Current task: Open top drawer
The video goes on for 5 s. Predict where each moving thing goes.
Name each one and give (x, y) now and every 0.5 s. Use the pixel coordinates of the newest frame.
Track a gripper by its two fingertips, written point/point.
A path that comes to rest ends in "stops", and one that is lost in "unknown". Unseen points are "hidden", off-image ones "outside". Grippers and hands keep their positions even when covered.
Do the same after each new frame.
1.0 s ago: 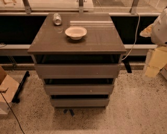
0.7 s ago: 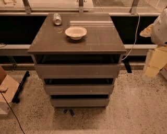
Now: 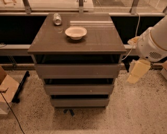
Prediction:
gray drawer: (78, 66) (78, 66) (78, 66) (78, 66) (78, 66) (78, 66) (78, 66) (78, 66) (78, 67) (77, 71) (77, 74)
robot gripper: (128, 84)/(128, 42) (123, 85)/(124, 44) (110, 88)/(114, 50) (100, 85)/(105, 53) (95, 84)/(100, 56) (92, 83)/(99, 58) (90, 83)/(97, 61) (89, 79)/(95, 61) (91, 76)/(95, 62) (94, 76)/(95, 69) (95, 79)/(95, 75)

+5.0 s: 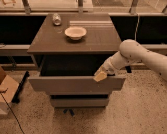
gray drawer: (77, 74) (77, 73) (77, 73) (77, 73) (77, 73) (77, 74) (77, 76) stops
robot gripper: (95, 79)/(95, 75) (94, 79)/(94, 74) (94, 78)/(94, 73) (93, 85)/(96, 67) (93, 89)/(98, 68) (94, 90)/(98, 72) (95, 89)/(96, 80) (96, 90)/(97, 81) (95, 91)/(97, 81) (96, 97)/(100, 78) (96, 100)/(100, 77)

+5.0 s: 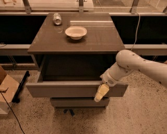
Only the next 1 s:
gray drawer: (77, 77) (77, 80) (76, 83)
robot gripper: (96, 100)/(100, 77) (99, 104)/(102, 81) (100, 106)/(103, 86)

